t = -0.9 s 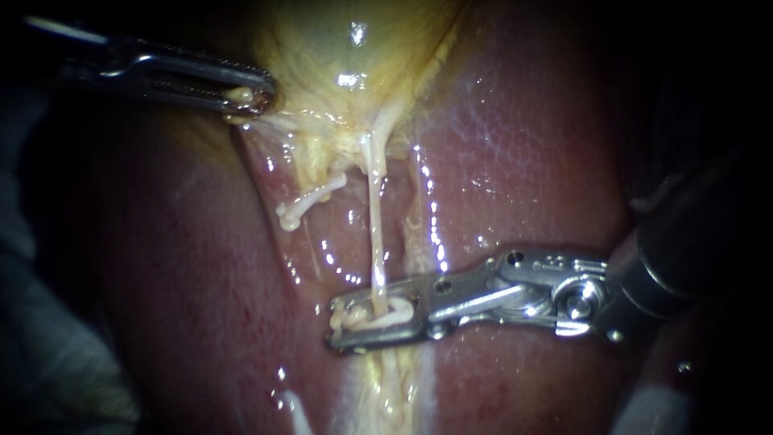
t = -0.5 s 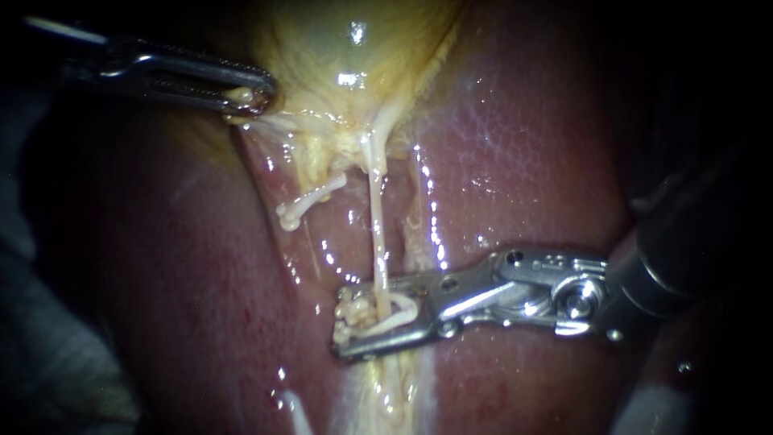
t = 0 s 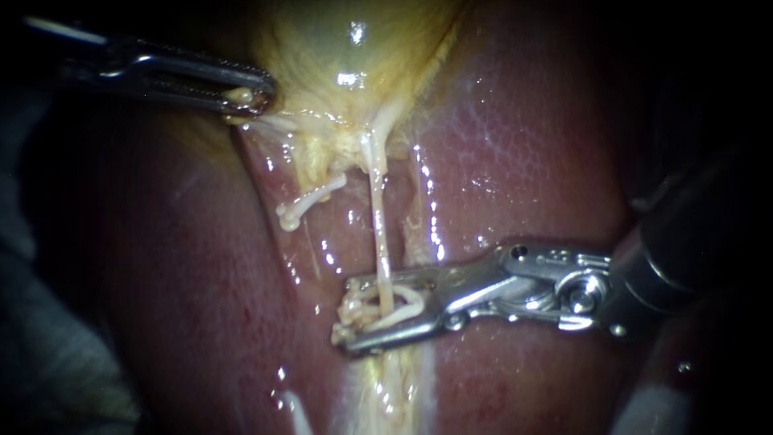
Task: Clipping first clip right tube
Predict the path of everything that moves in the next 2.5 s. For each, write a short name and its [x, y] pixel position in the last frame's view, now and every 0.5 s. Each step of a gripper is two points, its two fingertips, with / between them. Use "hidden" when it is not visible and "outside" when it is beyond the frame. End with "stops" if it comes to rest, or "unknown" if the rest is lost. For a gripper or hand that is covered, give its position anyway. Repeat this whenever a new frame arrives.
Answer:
white surgical clip: [383, 308] [387, 311] [391, 315] [391, 331] stops
right gripper: [347, 284]/[342, 347] [349, 286]/[346, 350] [351, 288]/[349, 353] [345, 303]/[348, 375] [338, 321]/[344, 383] [336, 332]/[339, 371]

